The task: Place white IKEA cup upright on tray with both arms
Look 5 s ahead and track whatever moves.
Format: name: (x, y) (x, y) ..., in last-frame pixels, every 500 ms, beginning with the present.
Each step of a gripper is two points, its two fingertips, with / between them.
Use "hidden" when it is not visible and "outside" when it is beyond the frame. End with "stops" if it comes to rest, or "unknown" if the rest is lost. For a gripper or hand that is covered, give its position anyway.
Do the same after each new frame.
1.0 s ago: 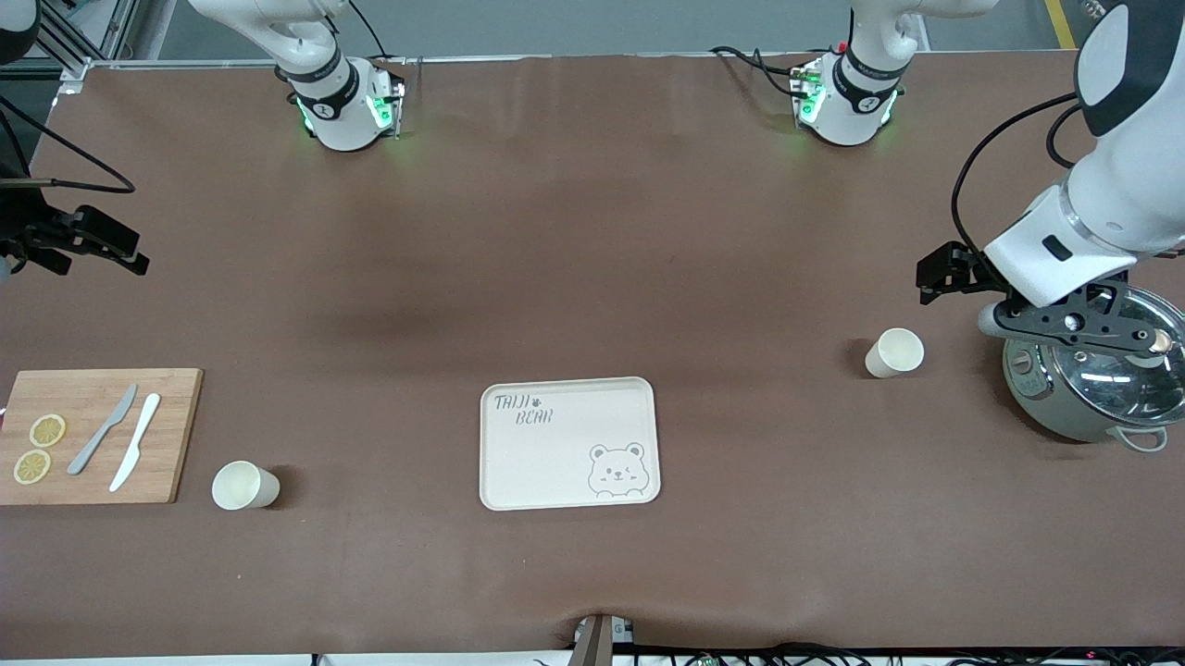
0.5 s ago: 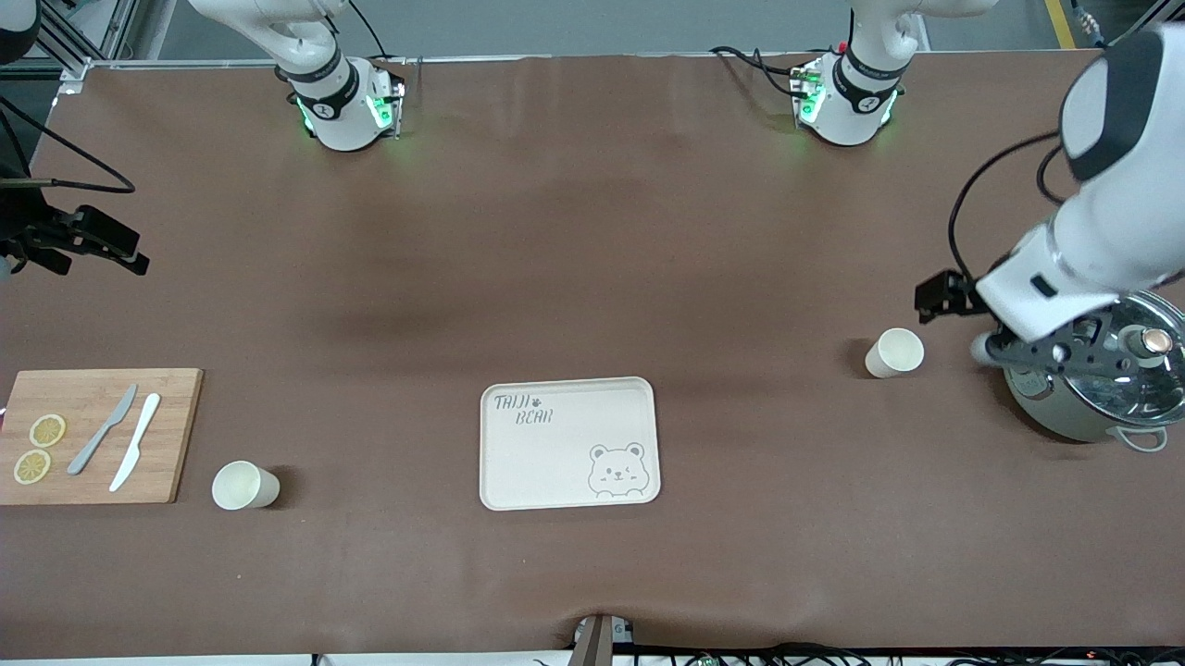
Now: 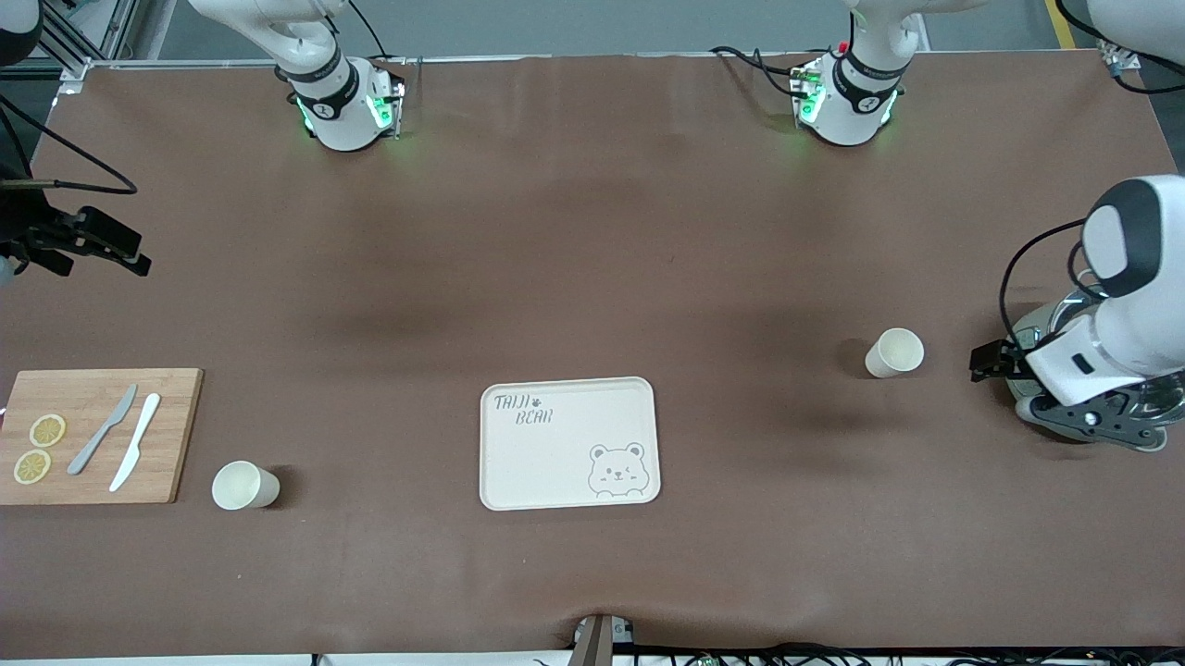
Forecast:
white cup: (244, 487) (244, 487) (244, 487) (244, 487) (244, 487) (244, 487) (258, 491) (301, 483) (368, 468) hidden hidden
white cup: (894, 353) (894, 353) (894, 353) (894, 353) (894, 353) (894, 353) (881, 359) (812, 375) (736, 392) (693, 394) (650, 395)
robot's left gripper: (975, 376)/(1040, 394) (918, 367)/(975, 384) (903, 359)/(957, 375) (914, 353)/(966, 369) (899, 353)/(950, 370) (899, 361)/(923, 369) (897, 372)/(900, 373) (823, 385)/(825, 385) (741, 401)/(743, 401) (665, 405)/(668, 405) (638, 402)/(640, 402)
robot's right gripper: (75, 270)/(146, 270) (125, 344)/(191, 343) (187, 428)/(247, 426) (215, 463)/(271, 463) (239, 480)/(292, 480) (259, 486)/(288, 486) (267, 493)/(270, 493) (313, 487)/(315, 487) (397, 467)/(399, 467) (466, 451)/(468, 451) (513, 443)/(515, 444)

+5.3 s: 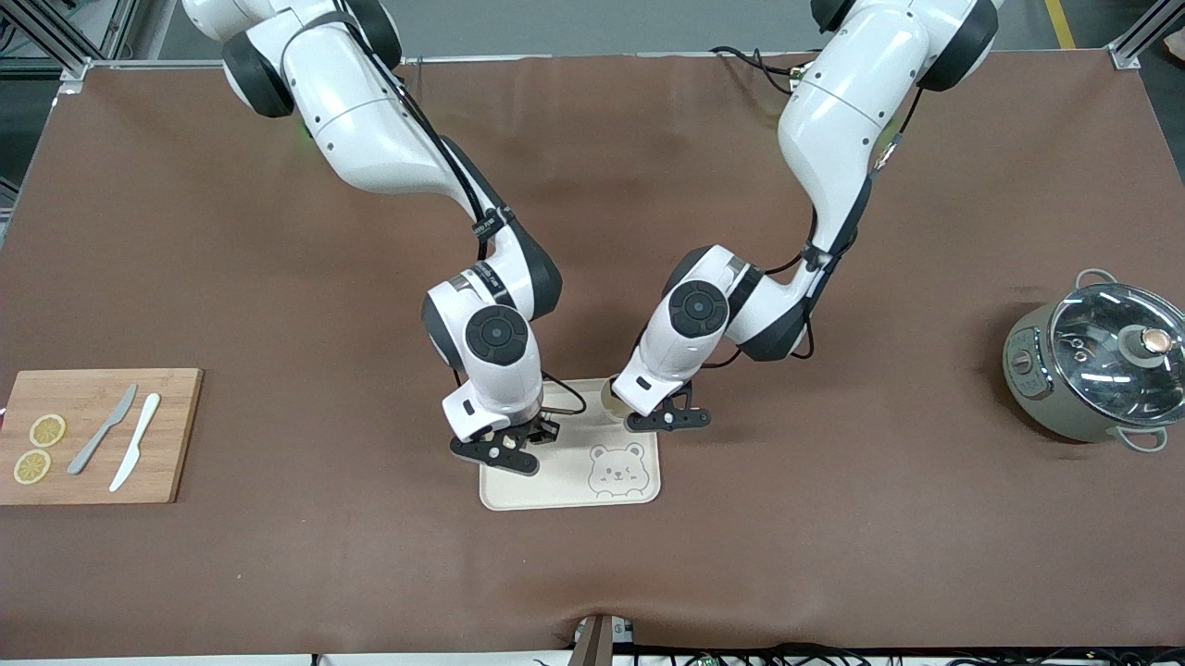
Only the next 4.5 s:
white cup: (624, 396) (614, 397) stops
robot's left gripper: (636, 401)/(639, 401) (620, 397)/(640, 395) (695, 411)/(749, 408) (905, 419)/(968, 424) (945, 326)/(1018, 329) (921, 277)/(996, 278) (932, 283)/(1007, 283) (969, 298)/(1041, 298) (941, 284)/(1014, 287) unknown
robot's right gripper: (520, 441)/(522, 441) (505, 439)/(535, 447) (477, 442)/(519, 456) (394, 458)/(440, 470) (292, 473)/(351, 482) (190, 458)/(255, 462) (112, 416)/(182, 421) (79, 367)/(151, 369) (66, 315)/(138, 316) unknown

